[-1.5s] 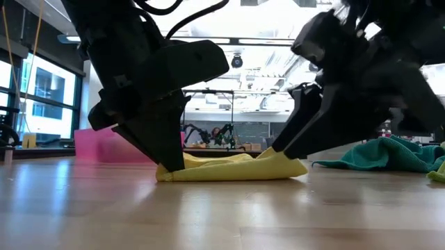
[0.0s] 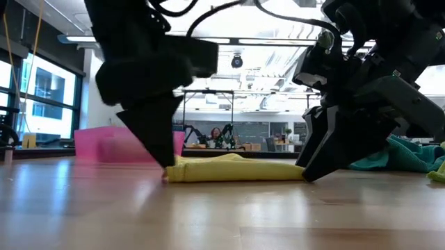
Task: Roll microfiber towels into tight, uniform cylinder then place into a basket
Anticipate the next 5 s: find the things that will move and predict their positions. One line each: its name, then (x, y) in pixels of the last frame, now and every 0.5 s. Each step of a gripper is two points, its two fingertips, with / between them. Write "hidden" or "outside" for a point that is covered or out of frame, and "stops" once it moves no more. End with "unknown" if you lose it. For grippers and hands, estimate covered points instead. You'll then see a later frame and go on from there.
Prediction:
yellow microfiber towel: (234, 169) (234, 169) (234, 169) (234, 169) (239, 165) (246, 169) (236, 169) (229, 167) (224, 166) (219, 162) (217, 159)
robot's left gripper: (173, 151)/(176, 155) (185, 122)/(182, 118) (196, 131)/(196, 133) (197, 148)/(198, 155) (195, 166)/(196, 169) (185, 177)/(185, 177) (164, 159)/(164, 159) (164, 156)/(164, 155) (160, 151)/(161, 150) (160, 142)/(161, 142) (145, 151)/(146, 152)
robot's right gripper: (311, 184)/(302, 179) (309, 183)/(301, 179) (308, 182)/(301, 179) (307, 182)/(300, 178) (306, 179)/(298, 177) (322, 184)/(321, 185) (324, 163)/(324, 163) (309, 161)/(309, 161) (298, 168)/(298, 168) (295, 179)/(295, 179) (293, 179)/(293, 179)

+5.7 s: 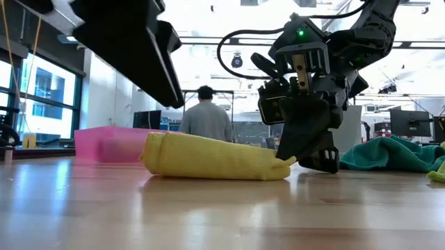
yellow microfiber towel: (216, 157) (217, 159) (218, 162) (216, 165) (215, 165) (214, 165) (214, 165) (214, 164) (214, 165) stops
robot's left gripper: (184, 90)/(178, 86) (183, 129)/(177, 135) (181, 134)/(176, 141) (169, 162)/(164, 169) (153, 174)/(151, 176) (156, 174)/(154, 176) stops
robot's right gripper: (289, 180)/(289, 180) (287, 179)/(287, 179) (287, 179)/(287, 179) (280, 172)/(281, 174) (283, 108)/(265, 118) (287, 136)/(271, 132) (274, 155)/(262, 148) (268, 142)/(257, 137) (283, 155)/(271, 149) (272, 165)/(263, 157) (271, 182)/(260, 171)

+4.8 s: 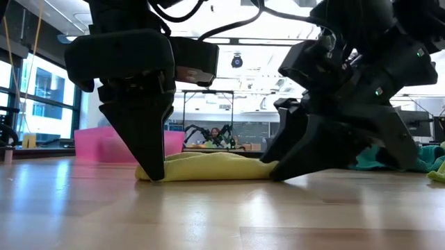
yellow microfiber towel: (211, 168) (211, 165) (210, 163) (206, 156) (198, 151) (195, 154) (197, 161) (198, 168) stops
robot's left gripper: (156, 174)/(156, 176) (156, 170)/(155, 171) (153, 155)/(151, 155) (163, 108)/(157, 107) (167, 94)/(162, 95) (190, 77)/(190, 75) (209, 118)/(212, 119) (165, 162)/(165, 165) (168, 108)/(167, 106) (174, 119)/(176, 120) (200, 125)/(205, 117)
robot's right gripper: (274, 183)/(263, 172) (267, 183)/(261, 177) (272, 187)/(272, 187) (268, 165)/(268, 166) (270, 171)/(270, 172) (264, 167)/(264, 167) (265, 167)/(265, 167) (265, 167)/(265, 167) (266, 168)/(266, 168) stops

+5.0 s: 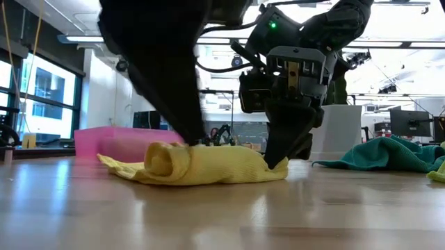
yellow microfiber towel: (199, 165) (199, 168) (200, 171) (198, 170) (194, 171) (191, 173) (192, 166) (200, 157) (208, 153) stops
robot's left gripper: (200, 125)/(205, 117) (193, 126)/(194, 128) (163, 179)/(159, 193) (157, 180)/(151, 194) (157, 180)/(151, 194) (156, 181)/(150, 195) (157, 157)/(147, 169) (116, 141)/(94, 153) (101, 107)/(96, 122) (128, 88)/(133, 95) (161, 94)/(163, 96)
robot's right gripper: (269, 169)/(269, 170) (268, 169)/(268, 169) (268, 165)/(267, 169) (287, 94)/(279, 99) (279, 146)/(258, 140) (259, 181)/(240, 169) (250, 181)/(243, 177) (257, 181)/(257, 182) (258, 151)/(258, 151) (264, 171)/(264, 171) (267, 172)/(267, 172)

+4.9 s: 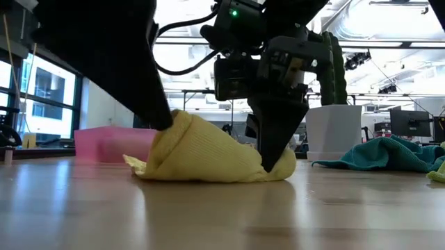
yellow microfiber towel: (209, 154) (208, 153) (207, 153) (210, 156) (210, 164) (204, 166) (199, 166) (206, 165) (213, 167) (217, 169) (220, 169)
robot's left gripper: (170, 98)/(172, 103) (70, 74)/(63, 66) (170, 81)/(173, 63) (211, 106)/(219, 94) (179, 142)/(185, 139) (170, 165)/(179, 155) (162, 176)/(163, 176) (152, 184)/(152, 184) (132, 195)/(131, 196) (122, 199)/(121, 198) (152, 191)/(151, 190)
robot's right gripper: (267, 172)/(267, 172) (264, 171)/(263, 171) (261, 169)/(261, 170) (258, 169)/(258, 169) (255, 168)/(255, 168) (247, 164)/(247, 167) (247, 162)/(246, 165) (258, 121)/(249, 123) (329, 131)/(308, 133) (345, 146)/(328, 148) (353, 69)/(334, 77)

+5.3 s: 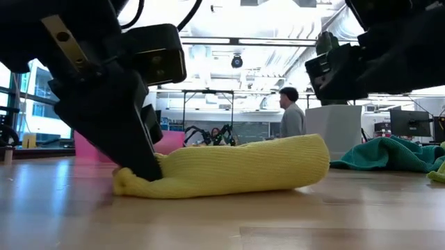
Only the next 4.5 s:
yellow microfiber towel: (224, 168) (225, 168) (219, 168) (214, 169) (212, 169) (211, 169) (211, 169) (211, 166) (212, 161) (212, 157)
robot's left gripper: (158, 190)/(158, 189) (159, 188)/(158, 188) (159, 188)/(158, 188) (158, 189)/(158, 188) (161, 187)/(160, 186) (166, 184)/(165, 183) (165, 184)/(165, 183) (166, 183)/(165, 182) (152, 134)/(150, 132) (162, 71)/(159, 67)
robot's right gripper: (359, 87)/(326, 94) (390, 129)/(328, 127) (308, 151)/(283, 143) (291, 156)/(270, 146) (291, 163)/(263, 150) (290, 165)/(268, 155) (274, 190)/(252, 175) (276, 200)/(270, 197) (295, 204)/(294, 205) (296, 188)/(296, 189)

